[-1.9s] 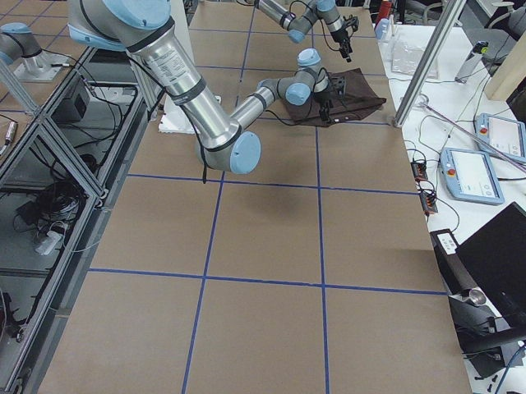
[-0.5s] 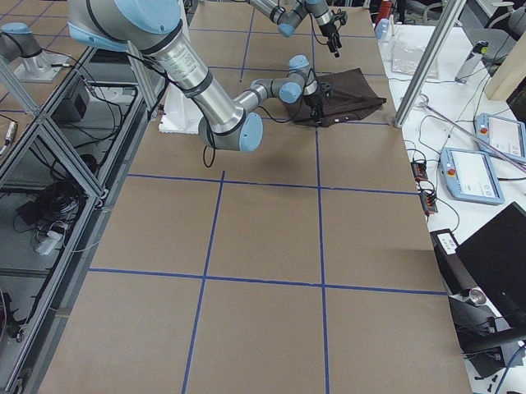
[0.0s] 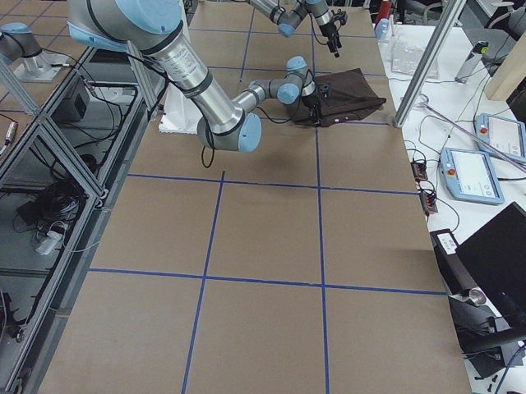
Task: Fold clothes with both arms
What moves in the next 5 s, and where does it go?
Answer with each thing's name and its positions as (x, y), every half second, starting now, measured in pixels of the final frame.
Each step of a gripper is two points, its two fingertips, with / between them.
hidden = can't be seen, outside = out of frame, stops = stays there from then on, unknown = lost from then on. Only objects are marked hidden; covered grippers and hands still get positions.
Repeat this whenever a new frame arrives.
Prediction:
dark brown T-shirt: (335, 99) (335, 99) (335, 99) (335, 99) (320, 111) (305, 122) (301, 125) (297, 128) stops
robot's left gripper: (339, 49)/(337, 58) (339, 49)/(337, 58) (339, 49)/(337, 58) (338, 50)/(336, 59) (337, 52)/(335, 61) (337, 52)/(334, 61) (337, 52)/(334, 61) (331, 55)/(329, 62) (328, 57)/(326, 64) stops
robot's right gripper: (320, 119)/(319, 126) (319, 119)/(318, 126) (318, 122)/(318, 124) (317, 123)/(317, 123) (302, 128)/(302, 128) (275, 138)/(275, 138) (264, 146)/(264, 148) (255, 131)/(257, 142) (245, 129)/(253, 137) (245, 133)/(250, 137) (243, 133)/(249, 137)

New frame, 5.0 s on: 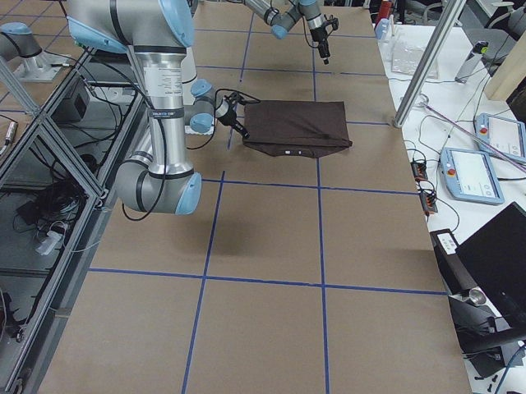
robot's right gripper: (243, 134)/(249, 137) (247, 136)/(248, 136) (248, 140)/(249, 141) (243, 145)/(243, 146) (241, 137)/(242, 145) (245, 127)/(247, 142) (272, 125)/(275, 137) (272, 134)/(277, 143) (271, 138)/(275, 147) (270, 142)/(274, 151) (271, 144)/(276, 153)

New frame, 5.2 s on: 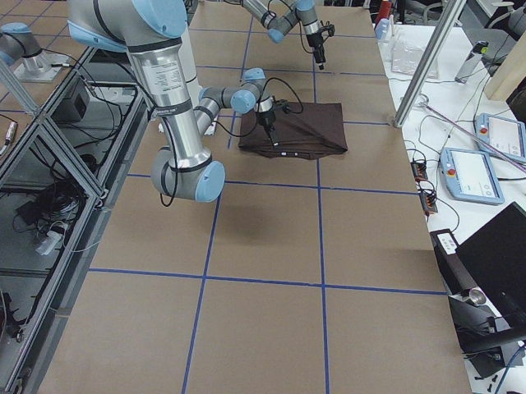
robot's left gripper: (323, 63)/(321, 70) (323, 64)/(321, 70) (323, 64)/(321, 70) (323, 64)/(321, 70) (323, 64)/(321, 70) (316, 67)/(315, 72) (281, 76)/(282, 80) (246, 92)/(250, 96) (242, 99)/(245, 101) (246, 99)/(249, 102) (245, 102)/(248, 105)
robot's right gripper: (271, 141)/(277, 149) (267, 136)/(272, 145) (263, 140)/(269, 148) (267, 146)/(272, 155) (271, 153)/(276, 162) (271, 135)/(273, 150) (269, 128)/(267, 146) (268, 126)/(261, 144) stops

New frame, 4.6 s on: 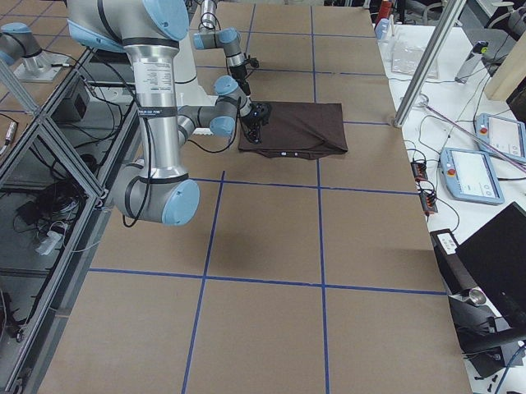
robot's right gripper: (266, 124)/(260, 142) (266, 124)/(260, 141) (266, 124)/(260, 142) (266, 124)/(260, 142) (266, 124)/(260, 142) (264, 124)/(258, 141) (256, 124)/(249, 135) (252, 128)/(243, 139) (248, 134)/(239, 144) (247, 136)/(238, 146) (247, 138)/(238, 148)

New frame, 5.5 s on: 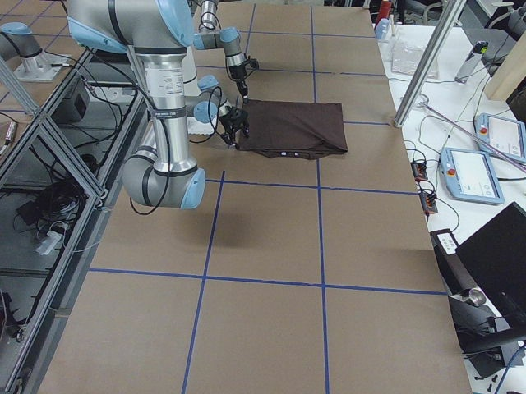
dark brown T-shirt: (293, 130) (293, 130) (293, 130) (294, 130) (294, 129) (288, 126) (270, 119) (264, 116) (275, 119) (280, 121) (280, 122)
robot's left gripper: (246, 104)/(246, 104) (246, 104)/(246, 104) (246, 104)/(246, 104) (245, 104)/(246, 104) (245, 104)/(246, 104) (245, 92)/(245, 92) (239, 70)/(239, 70) (247, 68)/(247, 68) (279, 72)/(279, 73) (298, 85)/(298, 85) (305, 96)/(305, 96)
robot's right gripper: (247, 138)/(238, 148) (248, 137)/(239, 147) (249, 137)/(240, 146) (249, 136)/(243, 142) (247, 138)/(247, 139) (247, 127)/(247, 128) (226, 103)/(225, 104) (235, 102)/(234, 103) (262, 107)/(261, 108) (282, 117)/(282, 118) (292, 129)/(292, 130)

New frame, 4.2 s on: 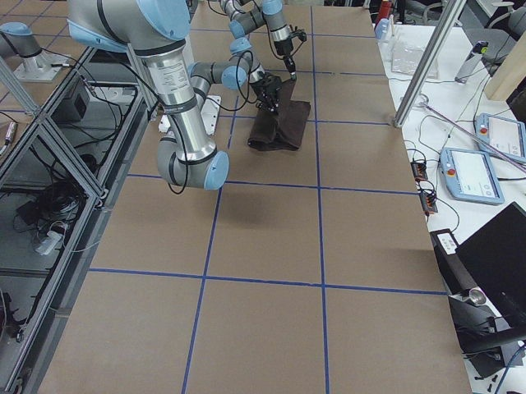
robot's left gripper: (290, 77)/(290, 77) (302, 90)/(302, 90) (306, 99)/(307, 100) (308, 96)/(309, 100) (308, 79)/(308, 87) (307, 78)/(307, 86) (307, 78)/(307, 86) (304, 82)/(305, 90) (299, 93)/(301, 101) (300, 96)/(301, 105) (301, 98)/(302, 106)
robot's right gripper: (273, 111)/(272, 112) (288, 123)/(287, 124) (294, 132)/(293, 133) (296, 130)/(294, 134) (291, 116)/(285, 128) (288, 124)/(285, 136) (309, 141)/(307, 152) (324, 149)/(322, 160) (322, 134)/(321, 147) stops

